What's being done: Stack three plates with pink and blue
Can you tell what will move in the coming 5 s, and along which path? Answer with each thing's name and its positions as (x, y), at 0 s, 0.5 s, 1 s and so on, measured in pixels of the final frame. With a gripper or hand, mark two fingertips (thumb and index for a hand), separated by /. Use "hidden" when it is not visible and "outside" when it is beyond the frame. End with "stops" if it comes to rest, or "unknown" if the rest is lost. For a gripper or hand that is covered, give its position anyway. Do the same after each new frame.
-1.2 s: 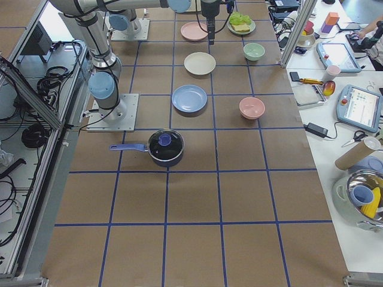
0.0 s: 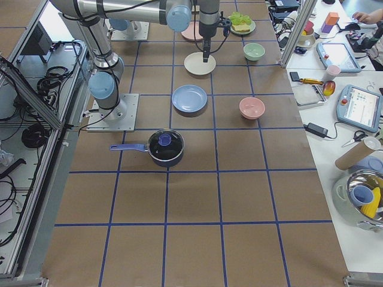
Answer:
orange block: (332, 19) (332, 19) (332, 19) (332, 19) (332, 19) (333, 17) (334, 16) (337, 12) (340, 7) (341, 8) (349, 4)
human hand: (357, 20)/(352, 16) (355, 21)/(349, 18) (353, 22)/(347, 19) (350, 23)/(344, 21) (350, 17)/(343, 14) (346, 15)/(341, 11) (342, 14)/(338, 10) (341, 11)/(337, 6) (344, 6)/(339, 2) (345, 7)/(340, 3) (353, 5)/(347, 1)
robot's right gripper: (206, 50)/(205, 63) (199, 82)/(198, 95) (192, 96)/(192, 109) (192, 100)/(192, 113) (192, 102)/(192, 115) stops

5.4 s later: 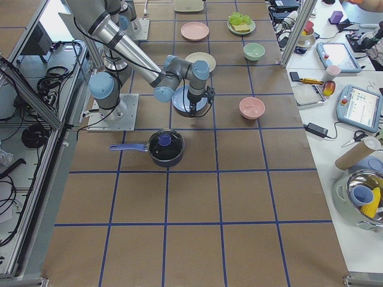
blue plate: (189, 99) (189, 99) (189, 99) (189, 99) (190, 99) (194, 97) (199, 94) (202, 92) stops
pink plate: (194, 30) (194, 30) (194, 30) (194, 30) (194, 30) (194, 30) (194, 30) (196, 29) (200, 28) (204, 26) (207, 32)
orange block: (355, 1) (359, 14) (363, 27) (364, 34) stops
human hand: (359, 3)/(354, 0) (362, 15)/(358, 12) (366, 27)/(361, 24) (367, 33)/(362, 30) (365, 34)/(360, 31) stops
robot's left gripper: outside/(204, 0) (204, 13)/(204, 21) (202, 23)/(202, 31) (199, 29)/(199, 35) (196, 32)/(196, 37) (195, 33)/(196, 39) (195, 35)/(196, 39) (195, 37)/(195, 38) (197, 37)/(197, 38) (203, 33)/(203, 33) (209, 39)/(209, 39)
robot's right gripper: (191, 104)/(191, 117) (190, 104)/(190, 117) (189, 108)/(189, 116) (190, 111)/(190, 112) (190, 111)/(190, 112) (195, 111)/(195, 112) (199, 107)/(199, 108) (201, 104)/(201, 105) stops

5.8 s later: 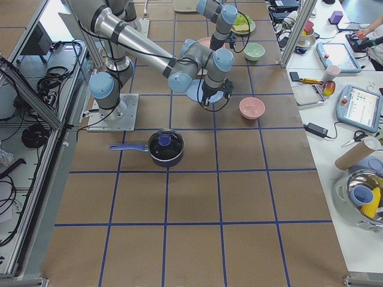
blue plate: (204, 91) (204, 91) (203, 91) (203, 91) (203, 91) (203, 91) (203, 91) (203, 86) (202, 80) (202, 74) (202, 68)
robot's left gripper: (210, 57)/(210, 58) (205, 62)/(205, 62) (203, 66)/(203, 66) (202, 68)/(202, 68) (202, 70)/(202, 70) (202, 69)/(202, 71) (200, 59)/(201, 70) (202, 42)/(203, 55) (207, 21)/(208, 32) (202, 8)/(203, 18) (193, 4)/(195, 14)
robot's right gripper: (203, 103)/(203, 104) (202, 104)/(202, 105) (202, 104)/(202, 105) (202, 104)/(202, 105) (202, 104)/(202, 105) (202, 104)/(202, 105) (201, 104)/(201, 105) (196, 103)/(196, 104) (198, 93)/(198, 94) (199, 85)/(199, 86) (198, 76)/(197, 77)

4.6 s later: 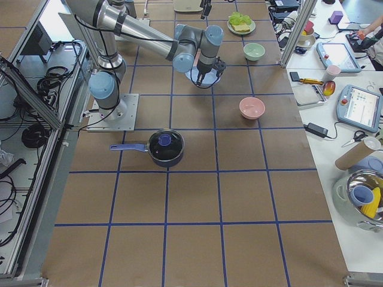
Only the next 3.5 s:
blue plate: (202, 73) (201, 67) (201, 62) stops
robot's left gripper: (201, 7)/(202, 17) (193, 4)/(194, 14) (188, 2)/(190, 11) (190, 1)/(192, 9) (192, 1)/(193, 9) outside/(195, 5) outside/(195, 2) outside/(196, 0)
robot's right gripper: (199, 84)/(199, 85) (198, 75)/(197, 76) (196, 69)/(195, 69) (195, 67)/(195, 67) (195, 65)/(195, 66) (202, 59)/(197, 68) (212, 52)/(211, 63) (208, 40)/(209, 52)

